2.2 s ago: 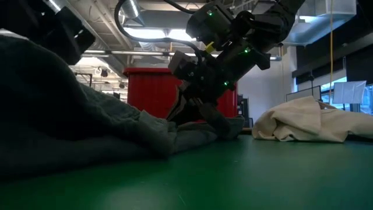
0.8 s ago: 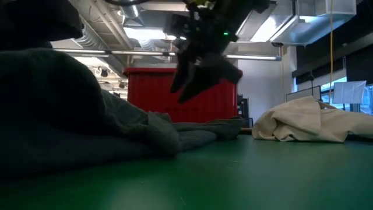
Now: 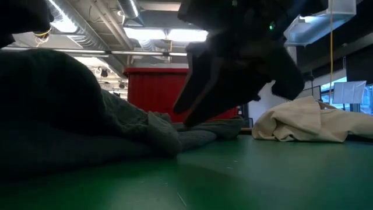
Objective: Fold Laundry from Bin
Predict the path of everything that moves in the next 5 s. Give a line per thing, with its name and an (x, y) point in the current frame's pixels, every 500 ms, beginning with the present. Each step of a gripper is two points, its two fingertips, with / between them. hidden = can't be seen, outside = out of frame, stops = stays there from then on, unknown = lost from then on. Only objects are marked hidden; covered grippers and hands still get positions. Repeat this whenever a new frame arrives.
right gripper: (174, 112)/(185, 125) (162, 115)/(170, 130) (127, 87)/(130, 92) (133, 77)/(134, 93) (162, 86)/(172, 112) (181, 88)/(193, 111) (194, 81)/(203, 97) (204, 86)/(213, 97) (207, 92)/(222, 105) (206, 93)/(225, 108) (201, 91)/(228, 112)
left gripper: (5, 96)/(1, 102) (7, 111)/(3, 117) stops

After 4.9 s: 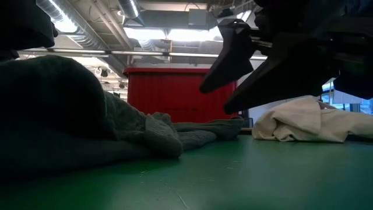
right gripper: (200, 90)/(224, 111) (204, 93)/(237, 114) (182, 103)/(205, 134) (166, 113)/(179, 147) (162, 122)/(164, 145) (154, 117)/(155, 122) (127, 78)/(128, 83) (121, 75)/(122, 79) (115, 70)/(117, 74) (105, 61)/(107, 65) (107, 70)/(108, 74)
left gripper: (10, 111)/(6, 117) (10, 111)/(6, 117) (12, 112)/(8, 118) (13, 112)/(9, 118) (13, 112)/(9, 118) (13, 112)/(9, 118) (14, 112)/(10, 118) (17, 109)/(11, 115) (25, 98)/(14, 101) (46, 82)/(20, 80) (56, 75)/(40, 76)

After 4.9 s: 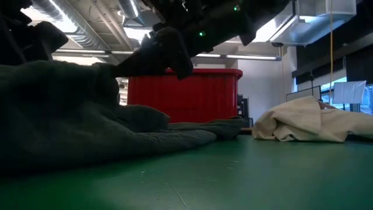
dark green cloth: (77, 121) (78, 122) (80, 129) (83, 139) (83, 139) (83, 140) (84, 140) (85, 142) (85, 146) (84, 147) (82, 148)
right gripper: (107, 71)/(108, 74) (106, 69)/(107, 73) (107, 70)/(108, 74) (118, 64)/(120, 68) (139, 40)/(141, 44) (171, 70)/(174, 75) (203, 99)/(208, 106) (229, 124)/(234, 131) (229, 124)/(232, 127) (222, 116)/(224, 118) (211, 118)/(214, 119)
left gripper: (47, 79)/(29, 80) (95, 59)/(86, 62) (116, 66)/(107, 69) (100, 87)/(88, 90) (91, 71)/(87, 74) (82, 93)/(72, 98) (73, 115)/(58, 121) (57, 139)/(42, 143) (25, 143)/(20, 146) (3, 130)/(0, 133) outside

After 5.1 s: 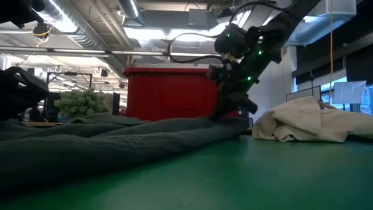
right gripper: (209, 118)/(212, 120) (206, 121)/(209, 123) (207, 118)/(211, 122) (206, 107)/(211, 115) (212, 111)/(218, 119) (213, 111)/(219, 120) (212, 111)/(217, 119) (211, 111)/(216, 118) (210, 111)/(215, 118) (212, 113)/(218, 119) (217, 118)/(224, 123)
left gripper: outside outside outside (47, 101)/(13, 90) (71, 120)/(55, 122) (25, 113)/(2, 111) (22, 121)/(2, 121) (20, 129)/(2, 131) (15, 134)/(2, 138) (7, 129)/(2, 132) (9, 126)/(3, 129)

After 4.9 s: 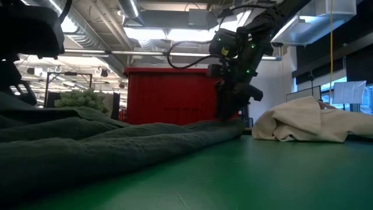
dark green cloth: (78, 148) (78, 148) (78, 149) (77, 149) (77, 150) (75, 137) (75, 133) (75, 134) (75, 137) (75, 143) (77, 147)
right gripper: (216, 117)/(223, 122) (220, 121)/(227, 127) (222, 123)/(229, 128) (222, 123)/(229, 128) (225, 126)/(229, 128) (220, 122)/(223, 124) (203, 110)/(206, 112) (197, 112)/(200, 114) (194, 118)/(197, 120) (189, 116)/(192, 118) (207, 110)/(211, 114)
left gripper: (5, 125)/(1, 128) (24, 130)/(13, 133) (31, 131)/(21, 134) (13, 129)/(8, 132) outside outside outside outside outside outside outside

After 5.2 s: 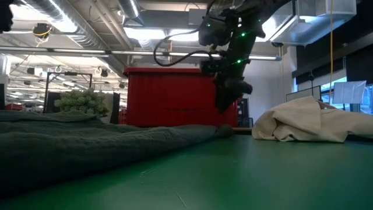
right gripper: (216, 107)/(221, 113) (225, 116)/(229, 120) (224, 122)/(227, 125) (224, 127)/(227, 131) (224, 132)/(227, 135) (225, 130)/(228, 133) (223, 132)/(226, 135) (227, 130)/(229, 131) (233, 113)/(235, 114) (230, 108)/(235, 111) (228, 103)/(234, 107)

